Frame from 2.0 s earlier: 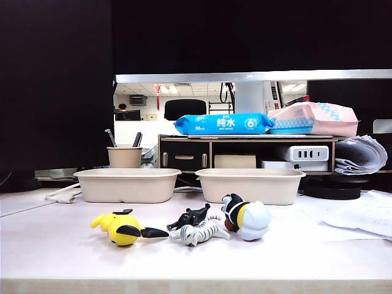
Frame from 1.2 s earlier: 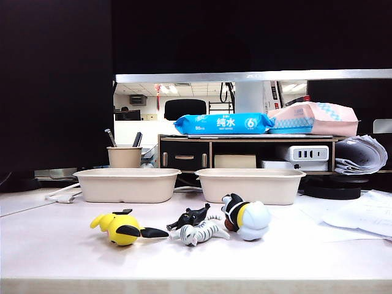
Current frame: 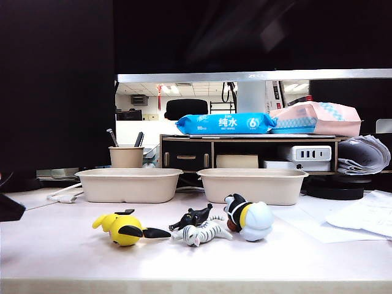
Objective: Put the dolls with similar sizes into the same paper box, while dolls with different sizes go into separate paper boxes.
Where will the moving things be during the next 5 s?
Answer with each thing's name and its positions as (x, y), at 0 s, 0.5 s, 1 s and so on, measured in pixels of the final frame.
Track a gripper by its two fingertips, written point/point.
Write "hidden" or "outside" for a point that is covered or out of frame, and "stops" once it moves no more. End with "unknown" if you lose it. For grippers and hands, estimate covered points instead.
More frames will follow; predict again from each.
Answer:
yellow doll with black ears: (126, 229) (126, 229) (126, 229) (125, 229) (122, 215) (112, 151) (105, 119) (111, 140) hidden hidden hidden
robot's left gripper: (31, 215)/(31, 215) (31, 215)/(31, 215) (31, 215)/(31, 215) (31, 214)/(31, 214) (33, 201)/(33, 201) outside outside outside outside (12, 211)/(12, 211) (16, 218)/(16, 218)
robot's right gripper: (189, 60)/(190, 62) (93, 194)/(141, 189) (84, 227)/(135, 209) (98, 252)/(128, 238) (100, 245)/(119, 236) (89, 156)/(108, 155) (89, 123)/(105, 123) (96, 145)/(111, 144) (97, 147)/(117, 146) (140, 153)/(160, 153) (184, 167)/(201, 168)

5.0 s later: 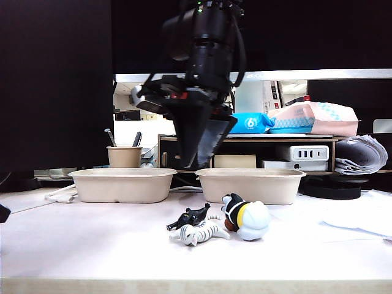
black and white panda doll: (247, 218) (247, 218) (247, 218) (248, 218) (249, 217) (239, 196) (192, 134) (149, 137) (141, 182) (140, 186) (140, 186)
robot's left gripper: (16, 218)/(16, 218) (16, 215)/(16, 215) (20, 205)/(20, 205) (27, 204)/(27, 204) (27, 204)/(27, 204) (29, 191)/(29, 191) (2, 133)/(2, 133) outside outside outside (38, 182)/(38, 182)
robot's right gripper: (187, 167)/(203, 168) (215, 146)/(230, 150) (240, 155)/(264, 160) (224, 207)/(251, 203) (229, 235)/(248, 229) (231, 231)/(245, 226) (171, 123)/(185, 123) (130, 147)/(143, 147) (123, 164)/(143, 164) (144, 123)/(162, 126) (192, 119)/(209, 125)

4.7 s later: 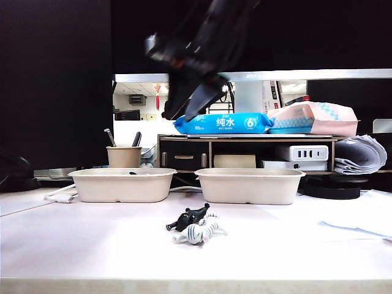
small black cat doll: (190, 218) (190, 218) (190, 218) (190, 218) (190, 218) (190, 218) (186, 219) (184, 219) (184, 219) (189, 187) (211, 153)
robot's left gripper: (32, 170)/(32, 170) (39, 181)/(39, 181) (39, 181)/(39, 181) (39, 180)/(39, 180) (39, 180)/(39, 180) (38, 133)/(38, 133) (36, 124)/(36, 124) (34, 110)/(34, 110) (34, 110)/(34, 110) (33, 107)/(33, 107) (33, 103)/(33, 103)
robot's right gripper: (169, 117)/(186, 121) (223, 133)/(239, 140) (213, 181)/(233, 180) (171, 179)/(204, 184) (173, 178)/(214, 181) (180, 193)/(219, 205) (159, 214)/(196, 225) (170, 216)/(201, 224) (173, 222)/(192, 226) (176, 216)/(189, 220) (204, 150)/(214, 155)

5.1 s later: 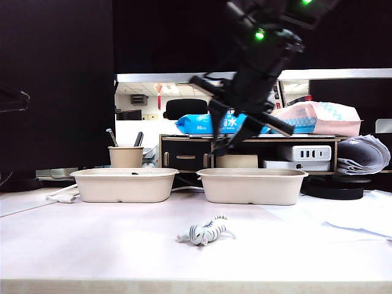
small white striped cat doll: (205, 232) (205, 232) (205, 232) (205, 232) (205, 232) (205, 232) (205, 232) (203, 232) (200, 231) (193, 212) (228, 159)
robot's left gripper: (33, 103)/(33, 103) (28, 105)/(28, 105) (33, 159)/(33, 159) (32, 164)/(32, 164) (37, 167)/(37, 167) (49, 168)/(49, 168) (49, 168)/(49, 168) (49, 167)/(49, 167) (49, 167)/(49, 167) (49, 148)/(49, 148) (25, 109)/(25, 109)
robot's right gripper: (215, 145)/(224, 150) (225, 148)/(243, 159) (221, 134)/(244, 146) (194, 152)/(219, 160) (185, 173)/(226, 184) (182, 206)/(223, 218) (206, 206)/(243, 217) (187, 231)/(222, 243) (194, 234)/(212, 241) (189, 216)/(201, 222) (213, 130)/(222, 134)

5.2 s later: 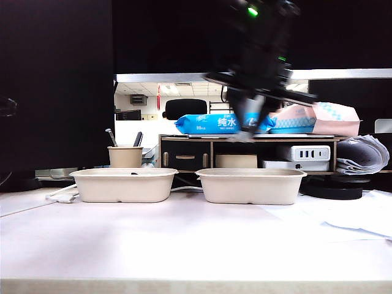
robot's left gripper: (19, 110)/(19, 110) (19, 110)/(19, 110) outside outside stops
robot's right gripper: (243, 134)/(252, 137) (248, 147)/(268, 154) (261, 71)/(263, 72) outside outside outside outside outside outside outside outside

